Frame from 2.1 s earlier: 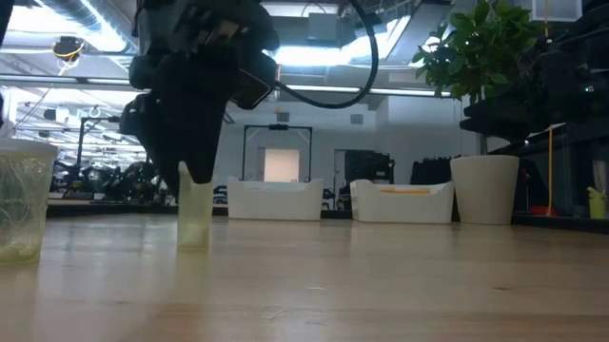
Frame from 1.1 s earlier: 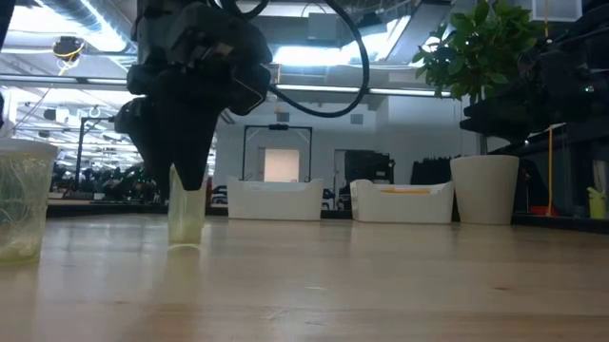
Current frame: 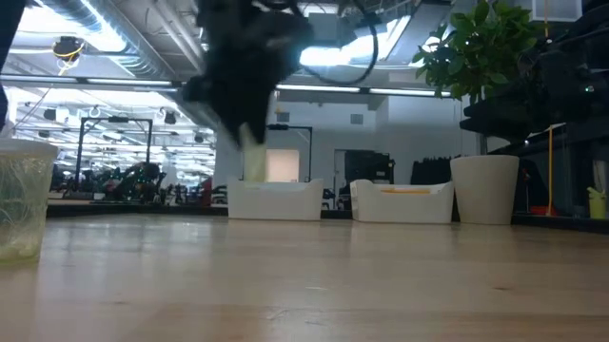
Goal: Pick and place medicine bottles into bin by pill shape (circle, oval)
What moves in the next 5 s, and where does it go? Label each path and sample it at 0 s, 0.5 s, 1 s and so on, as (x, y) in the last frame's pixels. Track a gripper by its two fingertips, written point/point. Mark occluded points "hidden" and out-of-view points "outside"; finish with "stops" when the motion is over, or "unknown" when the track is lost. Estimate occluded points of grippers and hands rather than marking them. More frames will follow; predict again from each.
yellow translucent medicine bottle: (253, 154) (291, 143) hidden hidden hidden hidden hidden hidden hidden hidden hidden
robot's left gripper: (247, 149)/(259, 145) (288, 139)/(297, 137) (289, 174)/(297, 175) (291, 193)/(299, 194) (294, 195)/(302, 195) (298, 194)/(306, 194) (296, 193)/(307, 194) (299, 159)/(310, 158) (260, 93)/(269, 88) (171, 60)/(176, 52) (78, 90)/(65, 78)

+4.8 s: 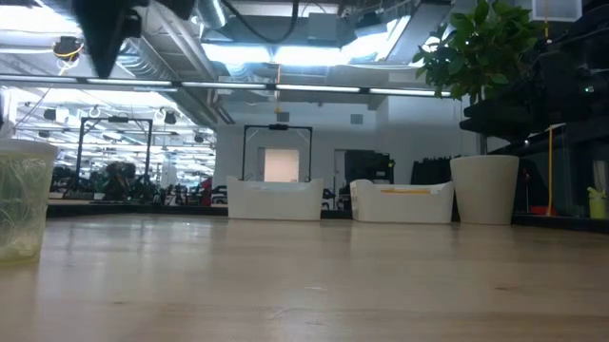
yellow translucent medicine bottle: (20, 201) (20, 201) (20, 201) (20, 201) (20, 201) (22, 202) (23, 202) (102, 173) (245, 135) (296, 154) (288, 181)
robot's left gripper: (102, 78)/(98, 68) (61, 91)/(37, 74) (85, 86)/(56, 54) (19, 70)/outside outside (57, 178)/outside (61, 177)/(9, 168) (58, 172)/(35, 167) (300, 92)/(308, 85) (292, 154)/(299, 152) (281, 183)/(287, 183)

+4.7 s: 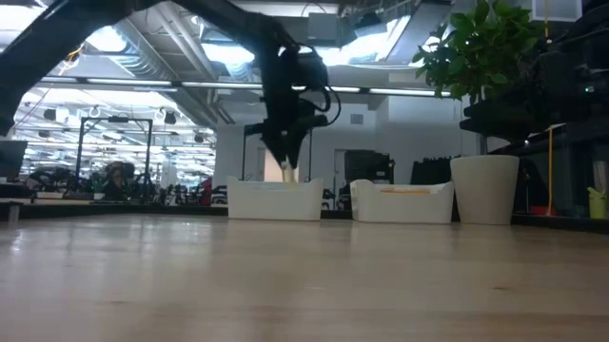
yellow translucent medicine bottle: (289, 176) (287, 185) (286, 192) (288, 194) (290, 198) (290, 198) hidden hidden hidden hidden hidden
robot's left gripper: (286, 167)/(293, 167) (283, 183)/(289, 183) (284, 185)/(291, 185) (291, 183)/(298, 183) (291, 188)/(298, 189) (288, 189)/(299, 189) (293, 187)/(306, 187) (302, 175)/(314, 174) (274, 128)/(286, 127) (246, 85)/(250, 68) (68, 58)/(67, 39)

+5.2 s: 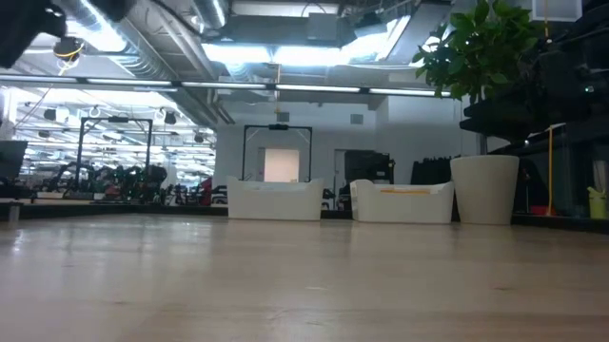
robot's left gripper: (1, 64)/outside outside outside outside outside outside outside outside outside outside outside

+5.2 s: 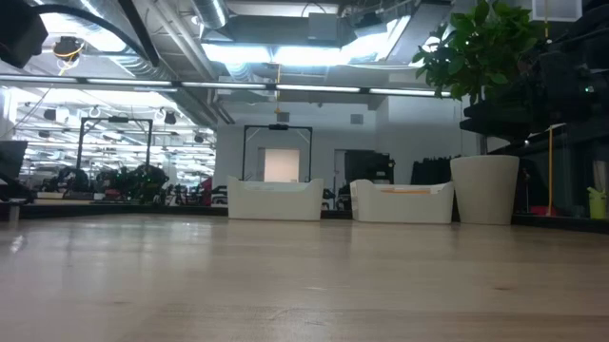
pale blue translucent medicine bottle: hidden hidden (259, 125) (280, 136) (285, 164) (276, 185) (271, 194) hidden hidden hidden hidden
robot's left gripper: outside outside (169, 133)/(178, 129) (275, 122)/(284, 120) (277, 160)/(283, 161) (272, 178)/(278, 180) (271, 190)/(277, 192) (270, 193)/(277, 195) (269, 192)/(278, 196) (268, 191)/(281, 196) (270, 153)/(283, 156)

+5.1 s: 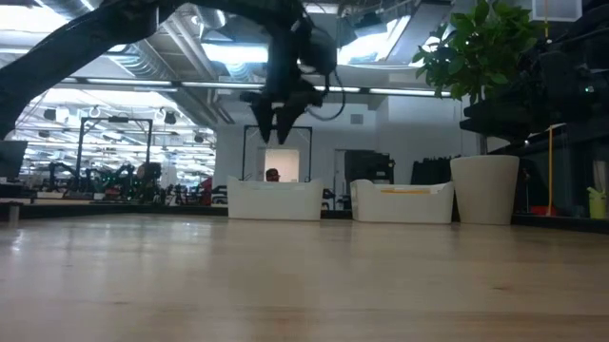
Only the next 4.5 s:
robot's left gripper: (266, 142)/(279, 145) (278, 98)/(285, 95) (217, 90)/(220, 85) (184, 89)/(184, 76) (179, 92)/(176, 80) (174, 125)/(171, 116) stops

